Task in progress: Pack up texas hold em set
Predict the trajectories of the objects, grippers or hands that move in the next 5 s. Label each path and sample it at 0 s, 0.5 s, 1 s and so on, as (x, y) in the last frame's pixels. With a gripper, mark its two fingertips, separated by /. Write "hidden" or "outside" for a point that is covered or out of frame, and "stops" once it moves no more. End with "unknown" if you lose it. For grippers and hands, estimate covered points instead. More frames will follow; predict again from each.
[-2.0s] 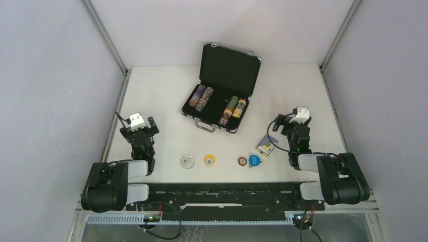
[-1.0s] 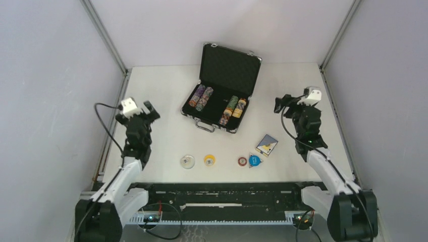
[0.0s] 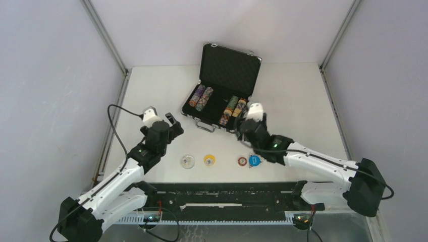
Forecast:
robot's right gripper: (240, 128)/(255, 125) (219, 127)/(235, 122) (208, 138)/(220, 133) (204, 158)/(216, 151) (203, 162)/(216, 156) (195, 162)/(209, 155) (200, 164)/(213, 157) (200, 164)/(213, 158) (202, 165)/(214, 159) stops

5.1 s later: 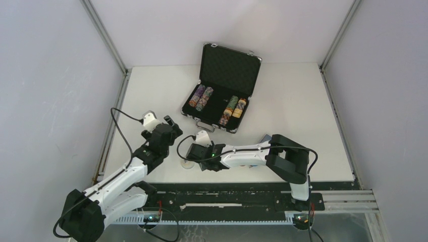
robot's left gripper: (161, 134)/(176, 125) (162, 134)/(177, 125) (162, 135)/(177, 125) (168, 136)/(184, 129) (183, 134)/(198, 130) (200, 137)/(210, 134) (208, 142)/(215, 140) (213, 147)/(219, 146) (216, 149)/(220, 148) stops
robot's right gripper: (205, 163)/(213, 159) (205, 162)/(212, 159) (206, 161)/(212, 158) (206, 159)/(213, 155) (208, 156)/(215, 152) (213, 154)/(219, 150) (215, 151)/(221, 147) (215, 151)/(222, 146) (215, 151)/(222, 147) (215, 152)/(221, 148) (215, 151)/(226, 144)

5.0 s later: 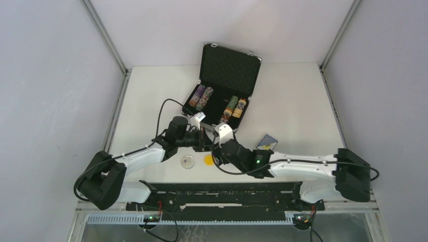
cream and yellow poker chip: hidden (221, 144) (221, 147) (221, 151) (222, 152) (222, 152) (222, 150) (223, 138) (230, 121) (231, 119) (232, 118)
robot's left gripper: (218, 148)/(218, 148) (220, 144)/(220, 144) (221, 150)/(221, 150) (221, 151)/(221, 151) (222, 153)/(222, 153) (222, 153)/(222, 153) (222, 153)/(222, 153) (205, 128)/(215, 138) (196, 125)/(209, 132) stops
robot's right gripper: (214, 152)/(225, 144) (225, 142)/(230, 137) (222, 152)/(222, 152) (223, 152)/(225, 148) (223, 152)/(225, 147) (223, 151)/(225, 148) (224, 149)/(224, 149) (224, 132)/(224, 132) (232, 117)/(232, 117) stops

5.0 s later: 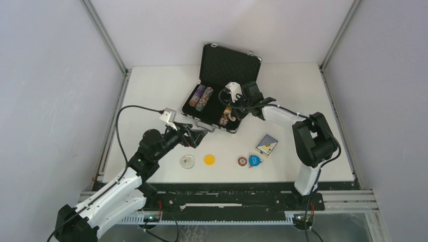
robot's right gripper: (232, 114)/(232, 114) (234, 118)/(234, 118) (237, 113)/(237, 113) (236, 112)/(237, 111) (236, 113)/(238, 111) (239, 101)/(241, 99) (232, 116)/(232, 116) (234, 120)/(234, 120) (233, 119)/(233, 119) (238, 116)/(238, 116) (237, 113)/(237, 113)

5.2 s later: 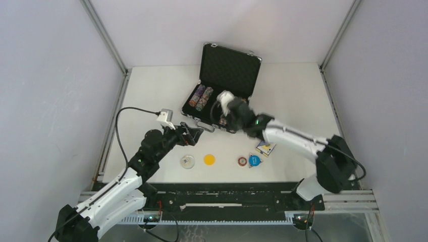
robot's left gripper: (187, 126)/(202, 128) (163, 135)/(177, 126) (158, 143)/(169, 130) (158, 147)/(167, 133) (159, 146)/(168, 133) stops
robot's right gripper: (230, 121)/(230, 121) (209, 151)/(222, 142) (184, 156)/(196, 144) (180, 164)/(191, 152) (180, 165)/(189, 155) (181, 165)/(187, 157) stops

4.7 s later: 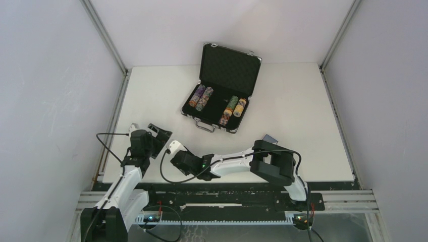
robot's left gripper: (161, 146)/(170, 132) (162, 146)/(171, 132) (169, 141)/(178, 130) (192, 147)/(200, 141) (202, 147)/(207, 144) (208, 149)/(212, 146) (211, 150)/(215, 148) (214, 150)/(217, 148) (216, 149)/(216, 149) (218, 147)/(218, 147) (218, 142)/(218, 142)
robot's right gripper: (182, 165)/(187, 159) (182, 165)/(187, 159) (197, 156)/(203, 150) (211, 154)/(215, 147) (214, 153)/(218, 147) (213, 154)/(218, 147) (213, 154)/(217, 147) (213, 154)/(217, 147) (213, 154)/(218, 147) (214, 153)/(222, 140) (225, 144)/(228, 138)

